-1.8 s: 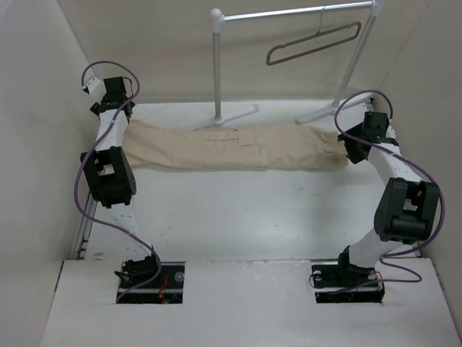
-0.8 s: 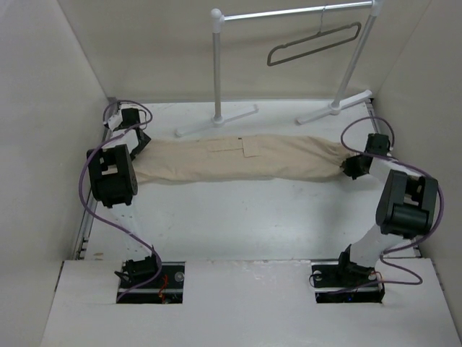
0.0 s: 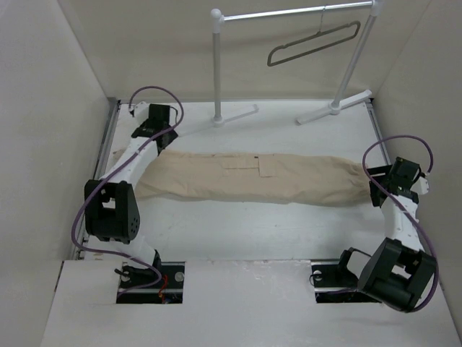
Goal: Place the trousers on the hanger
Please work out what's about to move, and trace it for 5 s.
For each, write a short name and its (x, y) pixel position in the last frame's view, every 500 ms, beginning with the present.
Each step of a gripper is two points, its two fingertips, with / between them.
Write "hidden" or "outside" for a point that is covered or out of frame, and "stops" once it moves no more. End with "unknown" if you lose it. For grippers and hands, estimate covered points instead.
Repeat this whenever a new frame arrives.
beige trousers: (244, 178) (247, 177) (252, 175) (250, 170) (218, 173) (193, 181) (193, 181) (193, 181) (196, 181) stops
robot's left gripper: (159, 145)/(168, 138) (197, 161)/(205, 157) (189, 154)/(198, 148) (174, 126)/(185, 118) (106, 171)/(113, 157) (100, 193)/(106, 177) (181, 172)/(185, 168) (182, 162)/(185, 159) (169, 162)/(174, 157) (230, 187)/(241, 182) (244, 196)/(256, 192)
robot's right gripper: (369, 174)/(373, 194) (359, 186)/(362, 197) (385, 159)/(385, 161) (328, 128)/(329, 129) (204, 133)/(205, 133) (154, 187)/(173, 186) (248, 167)/(249, 168) (253, 184)/(260, 187) (260, 179)/(268, 184) (258, 148)/(267, 153) (258, 150)/(262, 153)

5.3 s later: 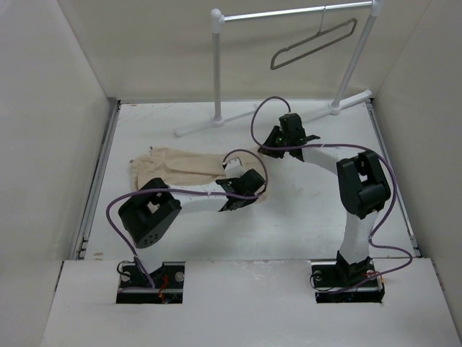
robot's left gripper: (248, 198)/(251, 196) (251, 203)/(252, 203) (252, 204)/(253, 204) (248, 194)/(258, 190) (231, 184)/(240, 179) (248, 189)/(257, 185) (250, 193)/(253, 192) (251, 196)/(254, 194) (251, 196)/(254, 195) (251, 198)/(253, 197) (241, 176)/(247, 172)
robot's right gripper: (259, 150)/(261, 152) (259, 141)/(259, 141) (256, 139)/(257, 140) (264, 139)/(274, 148) (271, 166)/(275, 169) (266, 168)/(268, 169) (266, 155)/(266, 155) (261, 147)/(268, 151) (260, 145)/(260, 145) (257, 137)/(257, 137) (264, 138)/(274, 145)

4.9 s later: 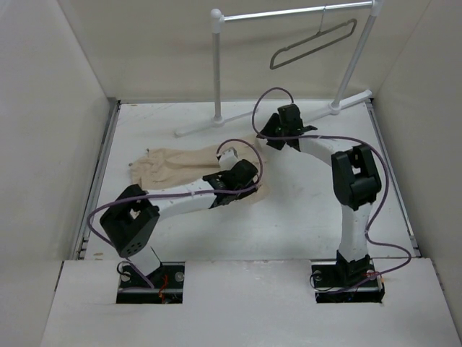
beige trousers: (199, 178) (199, 180) (198, 191) stops
grey hanger: (315, 41) (315, 41) (315, 41) (315, 41) (315, 41) (315, 41) (315, 41) (317, 41) (319, 38) (315, 48) (302, 85)
robot's left gripper: (247, 189)/(254, 186) (200, 162)/(205, 157) (153, 193)/(157, 187) (163, 177)/(167, 173) (172, 175)/(174, 174) (195, 187)/(197, 186) (199, 189)/(201, 188) (199, 189)/(201, 188) (198, 189)/(201, 188) (196, 190)/(203, 186) (199, 171)/(211, 164)
robot's right gripper: (259, 136)/(267, 143) (262, 175)/(264, 176) (264, 200)/(269, 203) (251, 177)/(252, 177) (251, 162)/(264, 167) (298, 46)/(303, 55) (286, 33)/(289, 45) (285, 38)/(287, 44) (283, 46)/(284, 48) (282, 63)/(283, 65) (277, 97)/(279, 99)

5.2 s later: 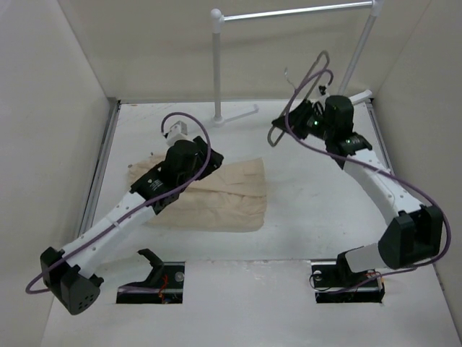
beige trousers: (197, 194) (197, 194) (197, 194) (197, 194) (197, 194) (197, 194) (197, 194) (197, 194) (199, 193) (210, 190) (223, 186)
grey hanger: (298, 98) (287, 173) (290, 183) (285, 195) (275, 202) (271, 196) (268, 196) (263, 194) (263, 193) (254, 196) (240, 199)
robot's left gripper: (211, 163)/(221, 157) (260, 180)/(269, 178) (278, 193)/(286, 192) (284, 197)/(285, 197) (273, 205)/(274, 205) (269, 202)/(271, 202) (268, 199)/(269, 199) (261, 198)/(263, 197) (262, 198)/(263, 197) (257, 200)/(258, 200) (231, 203)/(233, 203)
robot's right gripper: (273, 121)/(275, 123) (270, 199)/(272, 200) (272, 209)/(274, 210) (274, 218)/(276, 219) (292, 211)/(292, 211) (275, 191)/(279, 193) (265, 188)/(271, 192) (259, 185)/(265, 190) (261, 190)/(261, 190) (277, 182)/(277, 182) (291, 174)/(291, 174)

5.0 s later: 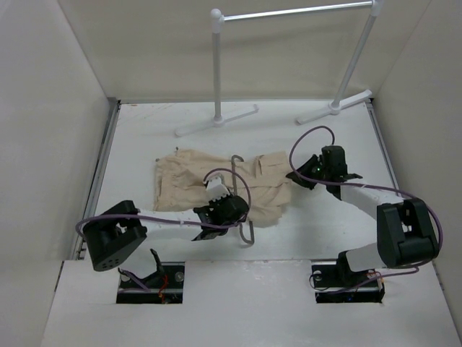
beige trousers: (223, 187) (227, 185) (229, 188) (236, 182) (242, 180) (248, 182) (261, 158) (284, 117) (297, 86) (298, 81) (302, 81)
grey hanger: (240, 200) (226, 197) (227, 188) (231, 173) (235, 169) (240, 172) (254, 143) (276, 90) (292, 51) (297, 45) (308, 44)
robot's left gripper: (237, 204)/(239, 203) (223, 199)/(225, 199) (227, 184)/(229, 184) (222, 168)/(225, 168) (235, 176)/(238, 177) (238, 176)/(241, 176) (225, 165)/(248, 169) (172, 169)/(200, 166) (180, 178)/(208, 172) (189, 177)/(215, 171) (187, 178)/(213, 170)
robot's right gripper: (289, 176)/(289, 176) (292, 176)/(292, 176) (294, 172)/(302, 181) (255, 171)/(260, 174) (234, 164)/(240, 168) (233, 167)/(235, 168) (247, 133)/(249, 136) (283, 62)/(285, 65) (285, 35)/(286, 39) (292, 30)/(292, 34) (299, 35)/(299, 39)

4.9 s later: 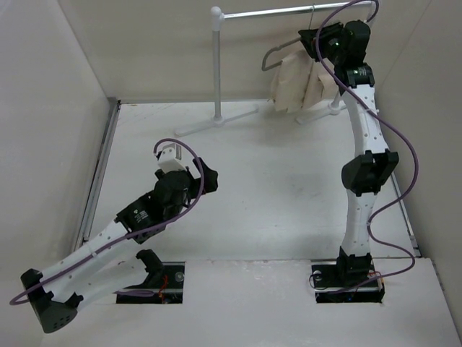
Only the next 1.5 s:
beige trousers: (304, 79) (297, 86) (295, 85) (296, 81)
robot's left gripper: (189, 178)/(216, 172) (178, 181)/(203, 170) (167, 187)/(193, 175) (171, 193)/(196, 181)
robot's right gripper: (300, 32)/(300, 36) (297, 29)/(300, 48) (322, 42)/(329, 64) (314, 161)/(332, 176)

